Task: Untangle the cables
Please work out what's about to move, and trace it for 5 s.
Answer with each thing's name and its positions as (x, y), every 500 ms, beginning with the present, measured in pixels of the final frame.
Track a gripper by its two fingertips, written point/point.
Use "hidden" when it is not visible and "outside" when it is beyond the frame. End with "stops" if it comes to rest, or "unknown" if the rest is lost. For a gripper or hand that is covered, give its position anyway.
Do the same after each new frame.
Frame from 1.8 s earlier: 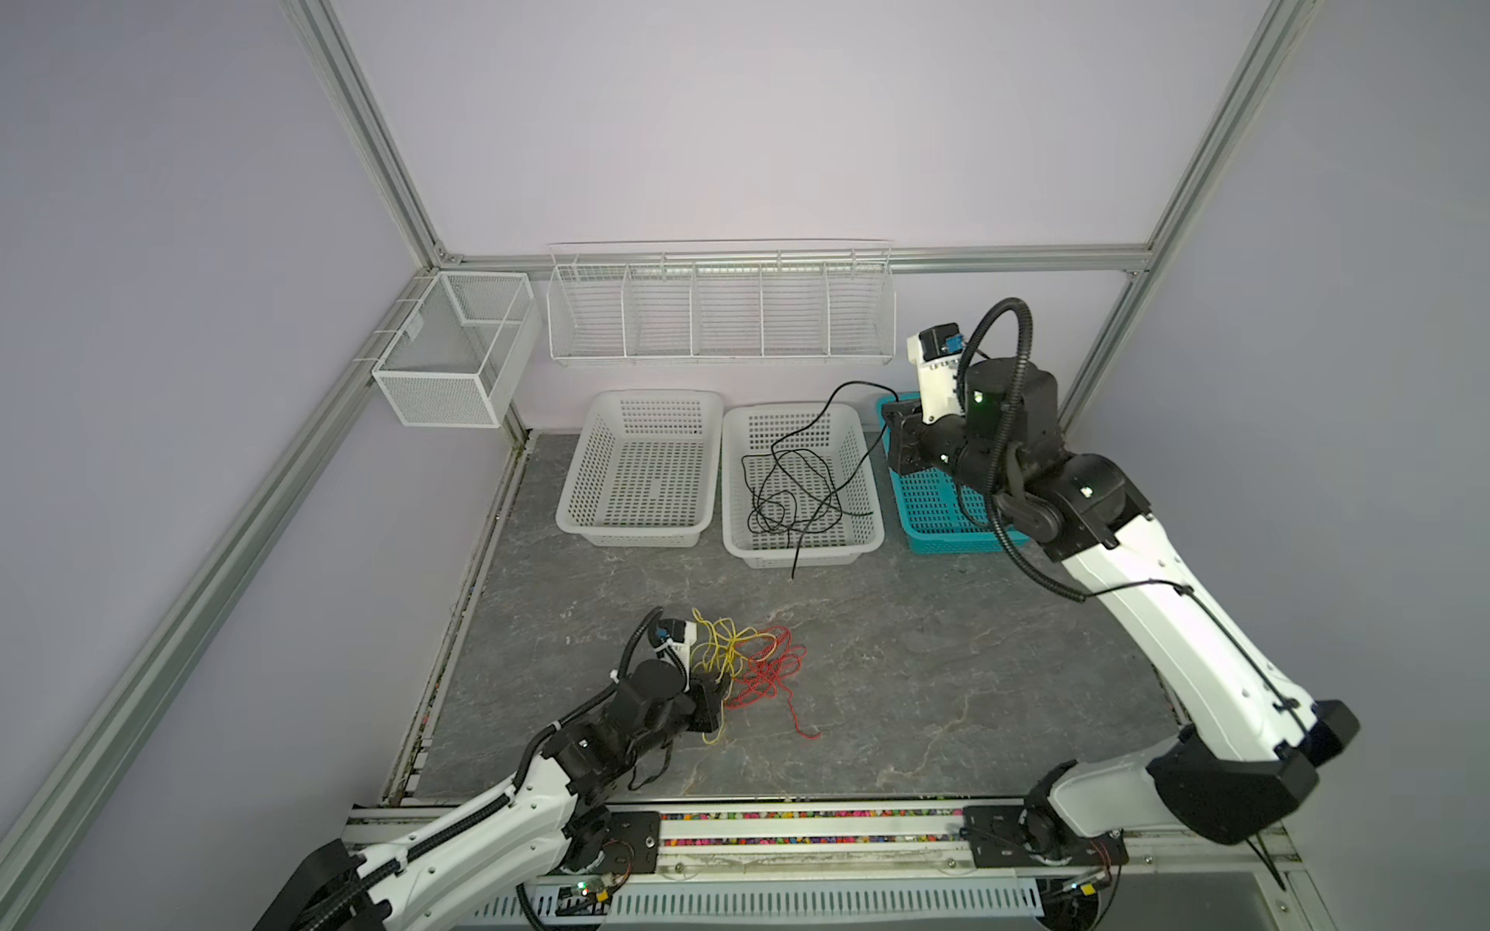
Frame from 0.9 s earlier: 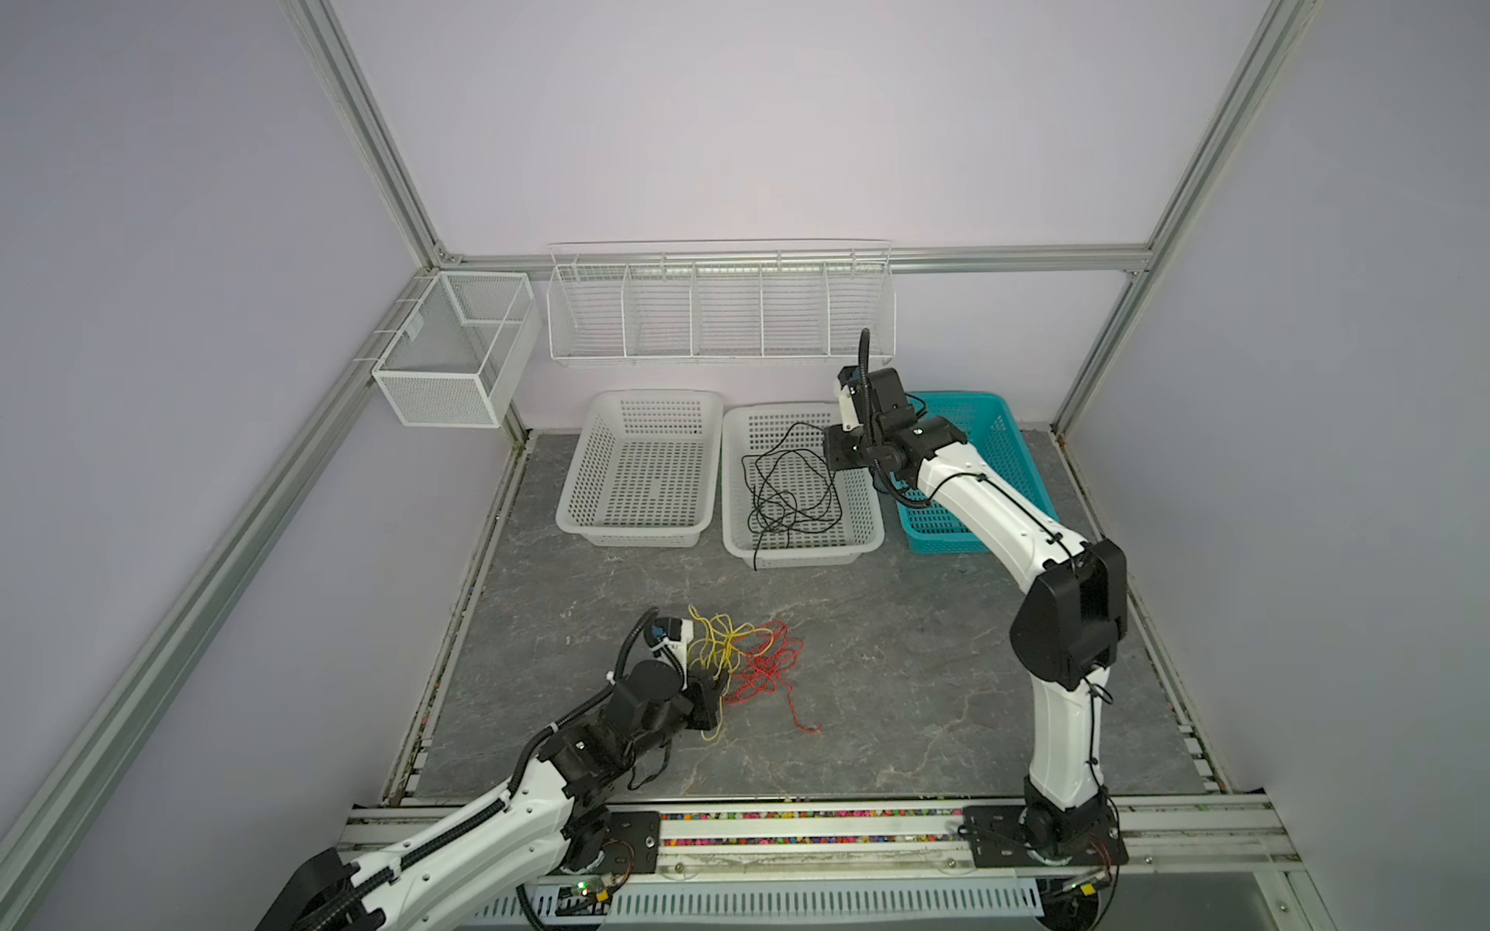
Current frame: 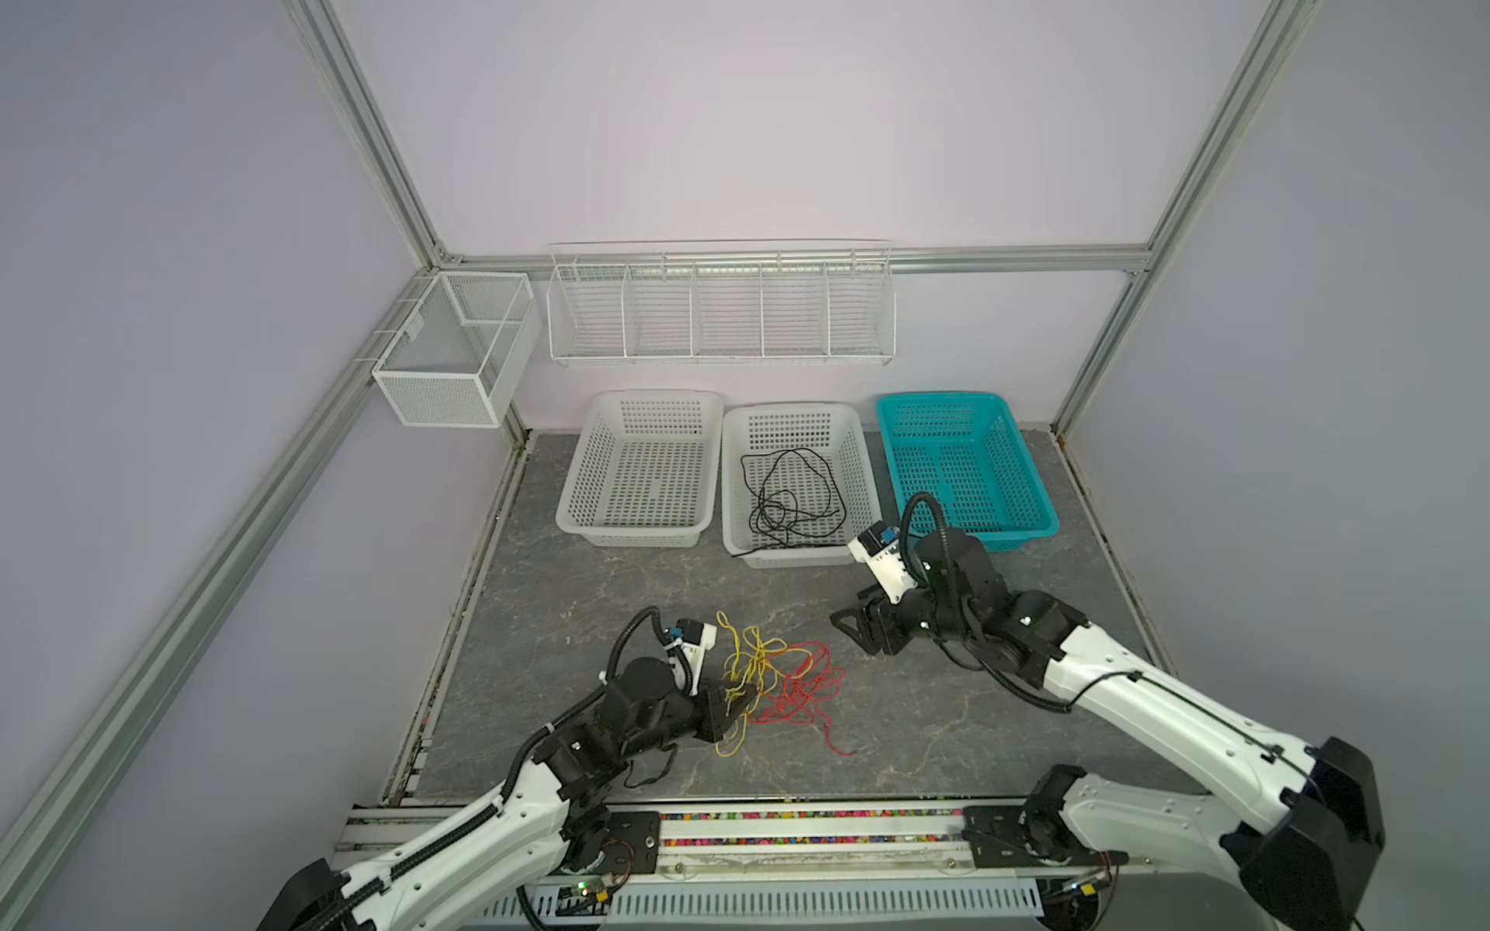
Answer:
red cable: (810, 694) (817, 703) (817, 703) (817, 703) (828, 664) (866, 633) (917, 608) (959, 590) (981, 582) (917, 682) (889, 705)
red cable: (791, 694) (798, 703) (798, 703) (798, 701) (805, 688) (789, 687) (776, 699) (771, 709) stops
yellow cable: (750, 659) (761, 656) (761, 656) (761, 656) (772, 644) (766, 644) (756, 645) (750, 643) (752, 638) (745, 638) (747, 624)
yellow cable: (766, 663) (775, 661) (778, 661) (778, 661) (804, 645) (798, 649) (775, 652) (760, 650) (761, 645) (755, 645) (759, 633)
yellow cable: (757, 670) (766, 668) (768, 668) (768, 668) (789, 654) (783, 657) (768, 661) (757, 661) (759, 657) (752, 656) (757, 645)
left gripper: (745, 691)/(750, 698) (754, 691)/(759, 698) (752, 691)/(757, 698) (757, 691)/(761, 698) (759, 685)/(761, 692) (756, 683)/(758, 690) (749, 683)/(752, 690) (746, 680)/(748, 687) (747, 671)/(750, 678) (741, 672)/(743, 679) (747, 656)/(750, 663)
right gripper: (831, 617)/(861, 649) (817, 649)/(847, 677) (824, 645)/(852, 670) (817, 649)/(827, 659) (862, 608)/(868, 616) (929, 593)/(934, 600) (1006, 570)/(1011, 577) (1066, 548)/(1071, 555) (1095, 534)/(1099, 541) (981, 620)/(988, 629) (913, 652)/(945, 689)

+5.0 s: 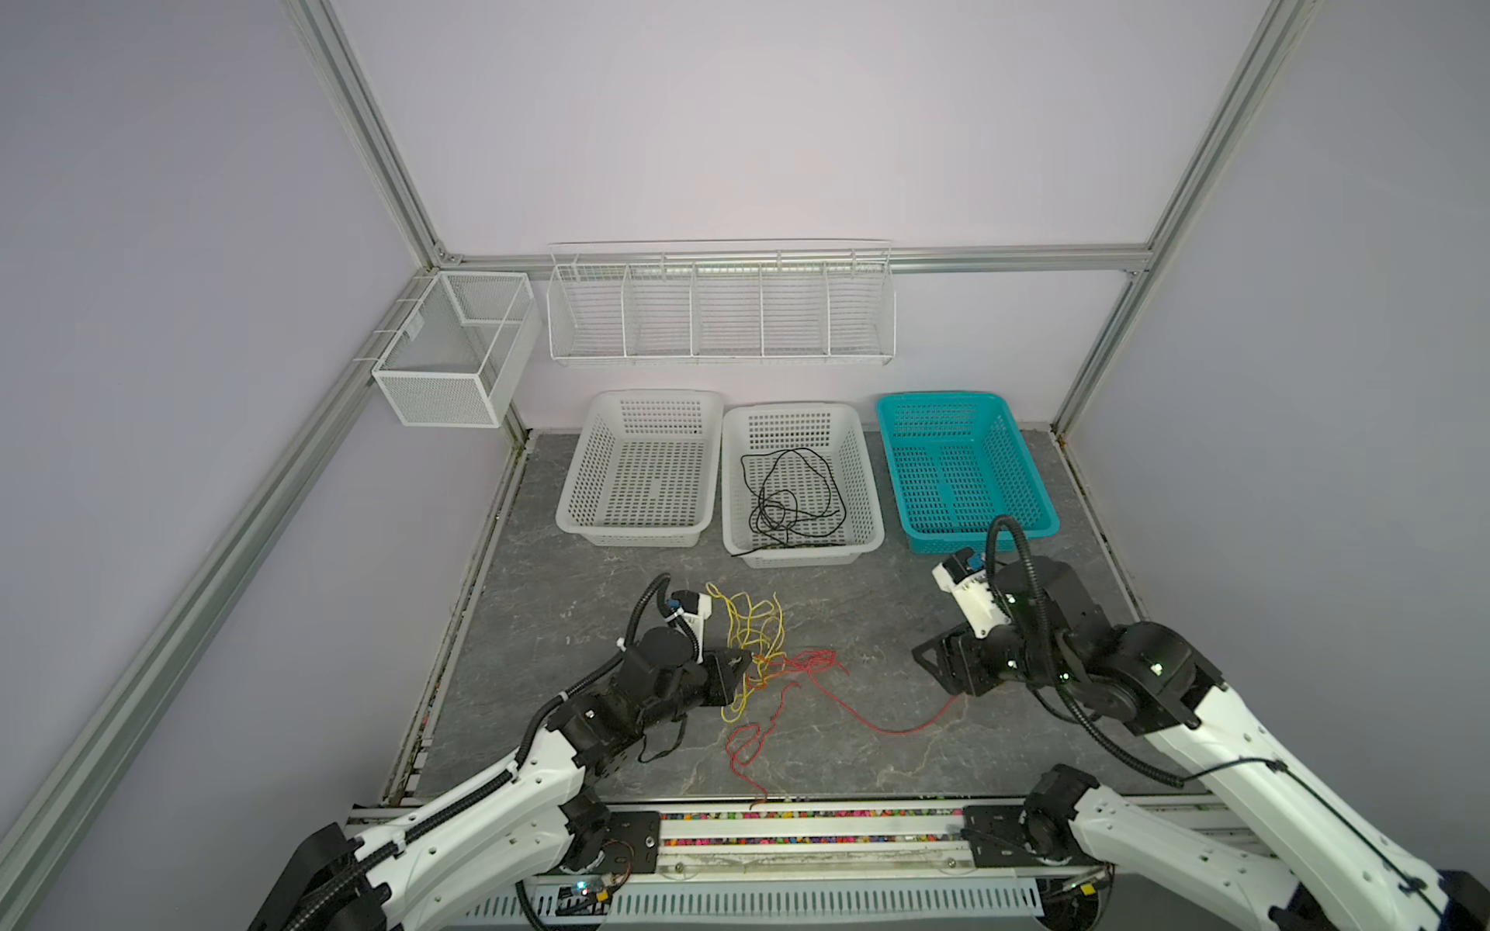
red cable: (889, 705) (876, 705) (862, 705) (832, 701) (809, 675) (865, 623) (939, 559) (975, 491) (969, 464) (966, 474) (968, 481)
right gripper: (913, 652)/(945, 689) (874, 666)/(903, 702) (835, 681)/(860, 714) (799, 688)/(816, 707) (796, 671)/(803, 679) (867, 607)/(871, 614) (948, 514)/(952, 521) (988, 410)/(993, 417) (976, 383)/(979, 392) (951, 413)/(953, 424) (937, 428)/(942, 447)

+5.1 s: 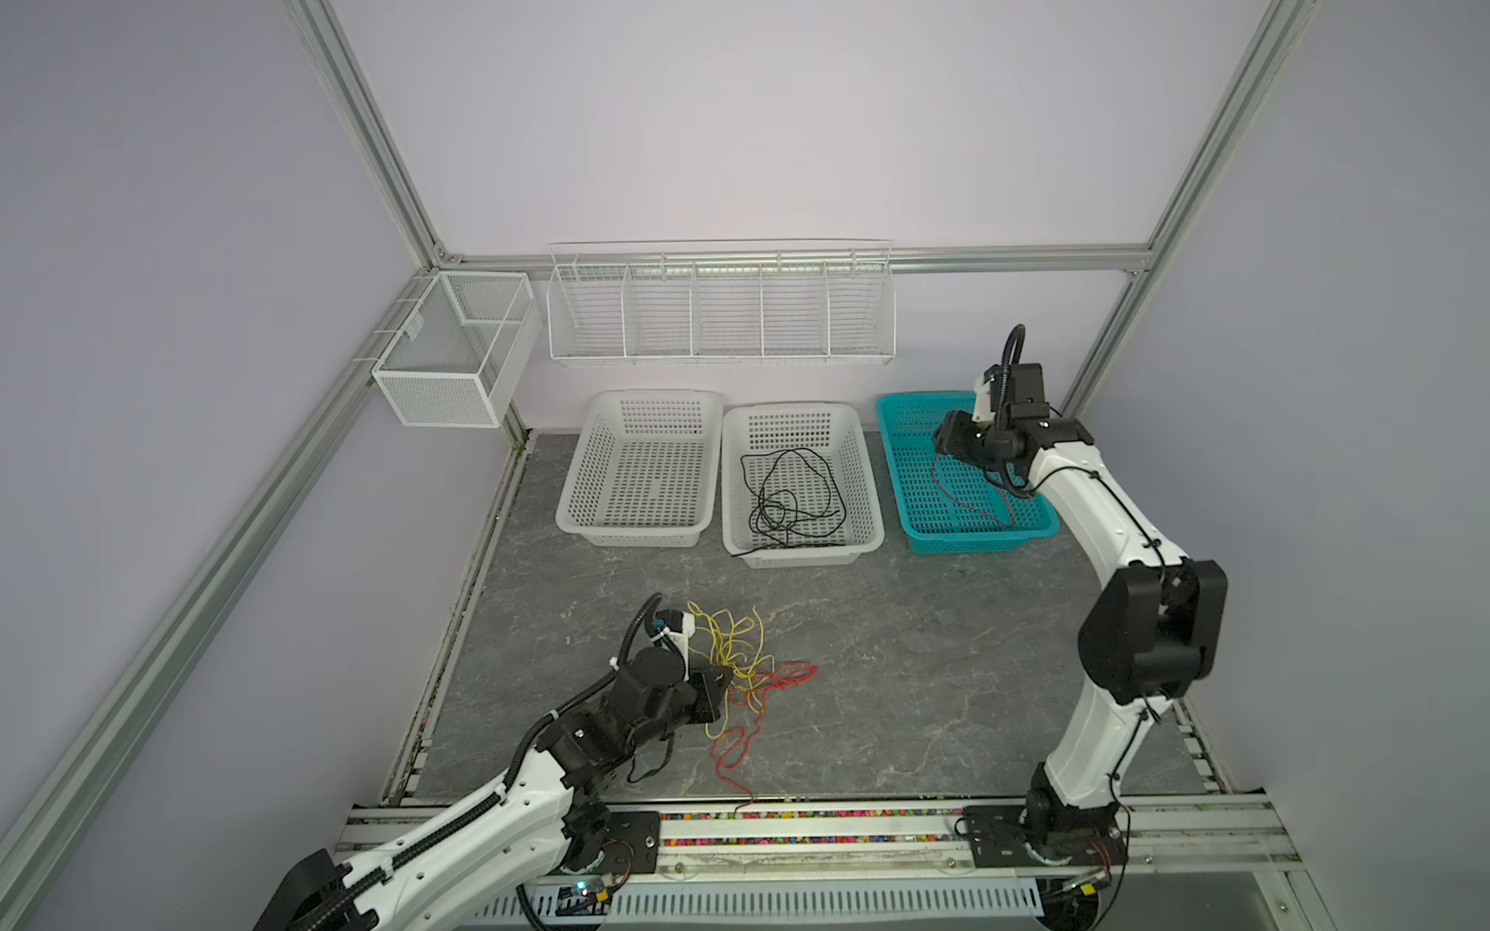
yellow cable: (733, 638) (745, 635) (750, 628) (762, 627) (775, 626) (780, 631) (782, 631) (788, 625) (793, 624) (809, 623) (815, 618)
yellow cable: (745, 649) (757, 644) (761, 638) (785, 634) (808, 630) (833, 648) (844, 667) (845, 672) (852, 677) (888, 667) (892, 663)
yellow cable: (747, 661) (759, 658) (761, 652) (784, 646) (806, 640) (836, 657) (852, 689) (851, 703) (855, 708) (887, 693) (888, 691)
yellow cable: (726, 694) (736, 693) (743, 689) (746, 685) (748, 681) (744, 681) (745, 680) (749, 676) (750, 676) (760, 673) (768, 678)
left gripper: (729, 673)/(731, 680) (748, 670)/(750, 677) (757, 663)/(759, 670) (757, 663)/(759, 670) (757, 663)/(759, 670) (750, 660)/(752, 667) (749, 653)/(750, 660) (757, 646)/(753, 670) (759, 645)/(753, 672) (768, 645)/(759, 669) (768, 643)/(762, 663)
right gripper: (936, 428)/(940, 449) (815, 574)/(841, 598) (780, 638)/(810, 659) (812, 623)/(831, 638) (844, 609)/(853, 618) (869, 615)/(875, 632) (862, 619)/(884, 649) (826, 632)/(853, 661) (825, 623)/(835, 634) (870, 600)/(874, 607) (884, 595)/(889, 602)

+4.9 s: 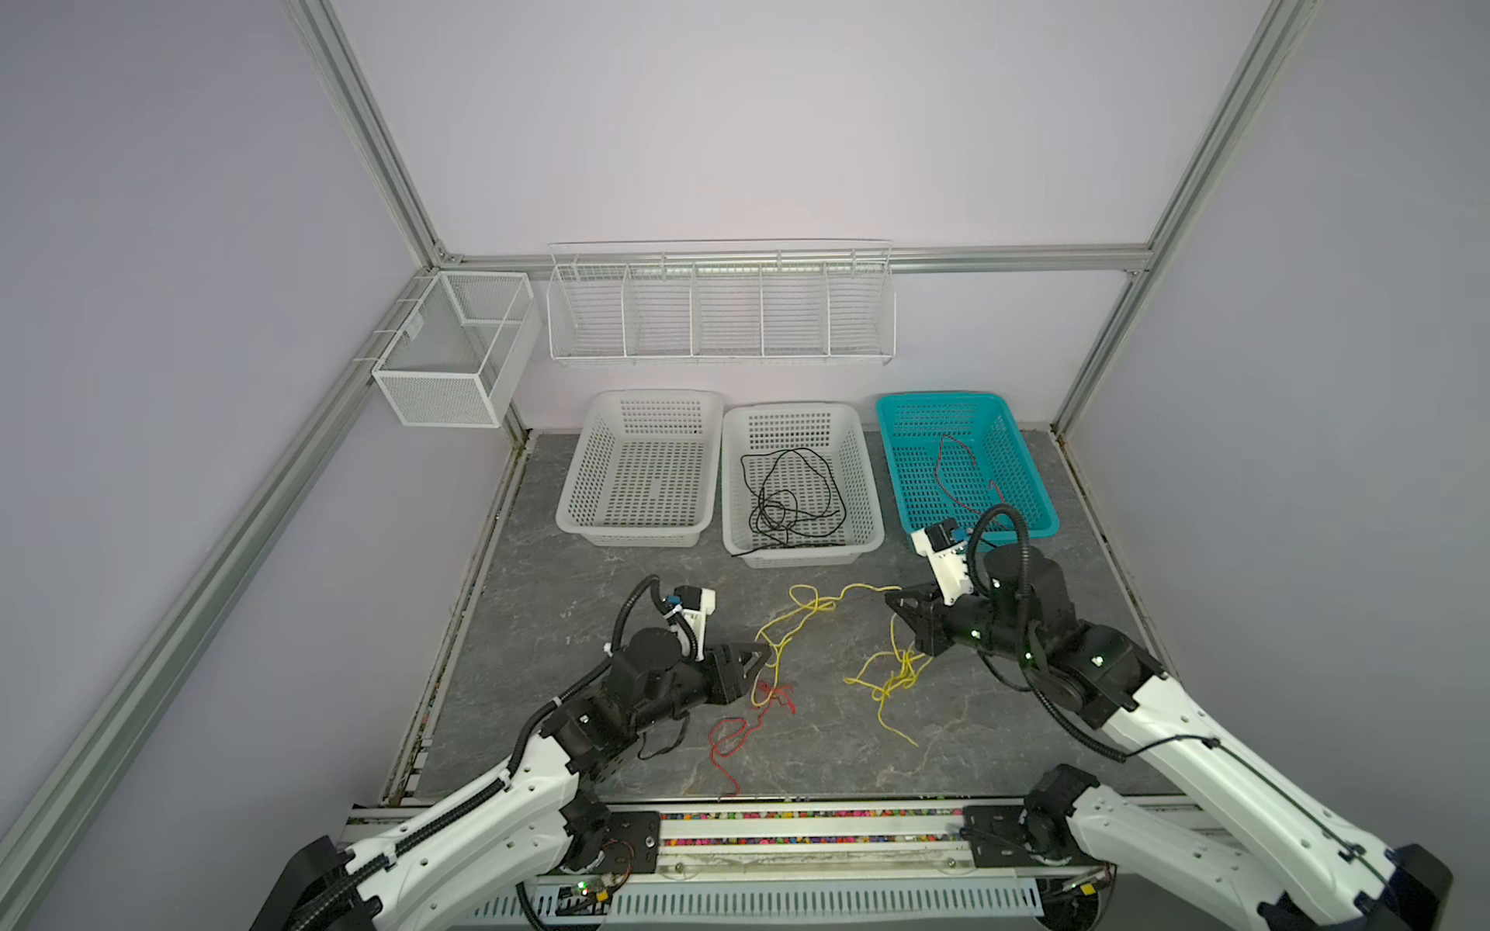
yellow cable: (815, 619) (813, 613) (810, 615) (799, 632) (789, 658) (787, 666) (785, 661) (769, 620) (762, 583) stops
yellow cable: (892, 663) (896, 662) (898, 663) (886, 666) (871, 677) (868, 687) (841, 677) (813, 635) (798, 597) stops
yellow cable: (887, 691) (890, 688) (892, 690) (884, 692) (871, 707) (871, 722) (845, 710) (813, 669) (794, 631) stops
yellow cable: (766, 675) (775, 692) stops
left gripper: (768, 645)/(761, 666) (767, 636)/(764, 654) (764, 619)/(762, 637) (771, 598)/(767, 617) (796, 623)/(795, 640) (803, 631)/(801, 645) (787, 628)/(789, 635) (764, 589)/(767, 595) (751, 556)/(756, 561) stops
right gripper: (885, 596)/(889, 603) (880, 591)/(885, 598) (874, 593)/(879, 600) (858, 600)/(863, 607) (839, 620)/(844, 627) (829, 626)/(834, 633) (805, 614)/(810, 621) (798, 620)/(816, 642) (805, 633)/(835, 662) (812, 625)/(830, 645) (807, 616)/(817, 629)

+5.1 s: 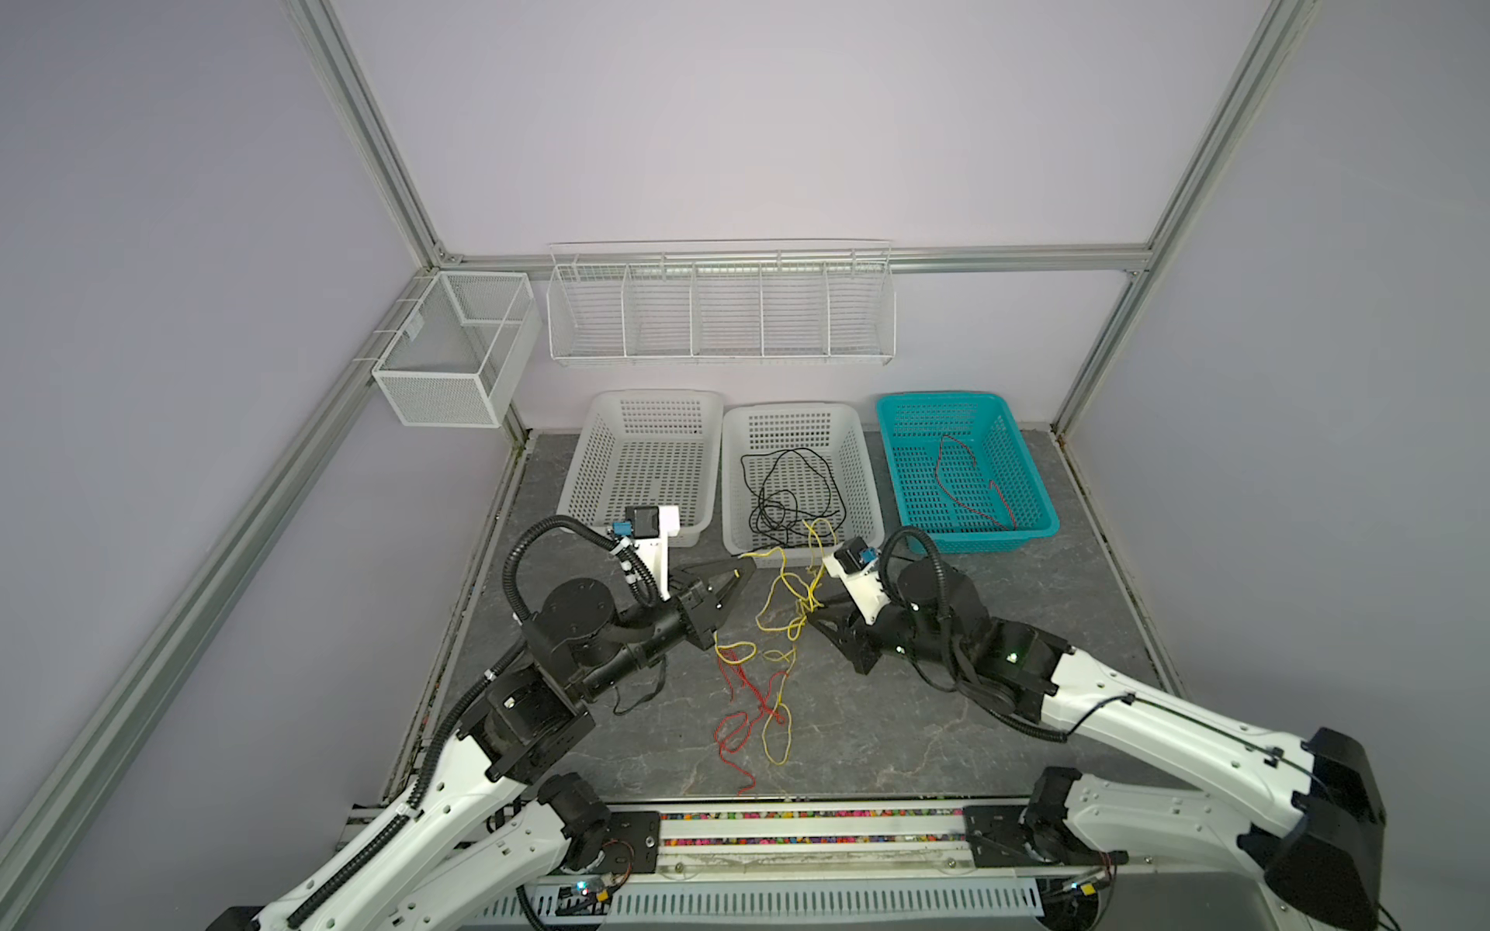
yellow cable: (759, 584) (758, 591) (730, 578) (671, 536) (636, 499) stops
yellow cable: (794, 600) (795, 609) (801, 630) (813, 656) (826, 662) (837, 667) (841, 663) (851, 657) (862, 649) (868, 642) (841, 642)
yellow cable: (789, 628) (795, 639) (809, 656) (827, 675) (841, 681) (853, 686) (857, 682) (864, 677) (870, 670) stops
left gripper: (752, 559)/(757, 563) (750, 565)/(755, 570) (718, 552)/(723, 557) (659, 510)/(664, 514) (631, 466)/(638, 471) (650, 440)/(658, 447) (652, 431)/(663, 449) (699, 491)/(717, 525) (789, 598)/(797, 621) (836, 631)/(834, 666) (820, 631)/(820, 646)
right gripper: (805, 614)/(815, 626) (804, 612)/(812, 621) (812, 622)/(817, 629) (827, 647)/(832, 654) (840, 654)/(845, 661) (851, 661)/(855, 668) (854, 659)/(859, 666) (865, 653)/(870, 660) stops

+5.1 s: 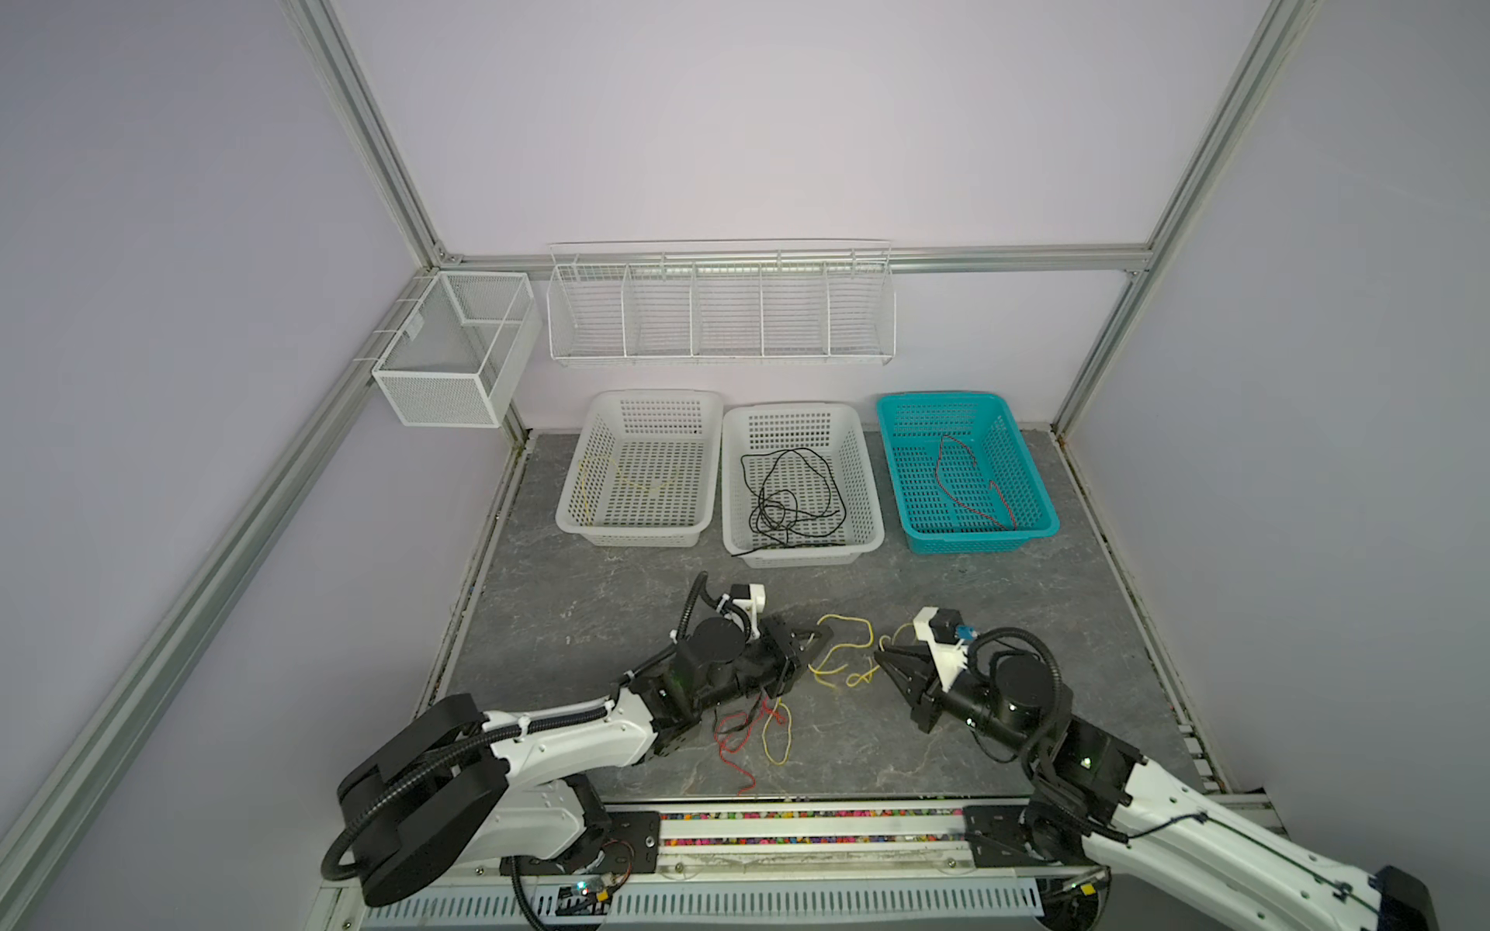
yellow cable: (836, 642) (801, 640) (678, 510) (647, 486) stops
yellow cable: (871, 666) (864, 754) (856, 748) (854, 747) (854, 747) (854, 747) (854, 747) (852, 743) (838, 724) (785, 591) (715, 491)
left gripper: (817, 631)/(817, 642) (789, 621)/(794, 628) (669, 501)/(673, 508) (634, 458)/(640, 467) (632, 443)/(644, 463) (627, 431)/(647, 463) (610, 503)/(636, 542) (616, 556)/(637, 604) (612, 568)/(631, 619) stops
right gripper: (873, 652)/(875, 659) (871, 652)/(875, 659) (867, 656)/(899, 635) (864, 658)/(903, 629) (861, 660)/(902, 632) (863, 661)/(903, 644) (880, 684)/(901, 687) (878, 697)/(889, 706) (880, 679)/(887, 686) (823, 562)/(829, 569) (743, 463)/(747, 470)

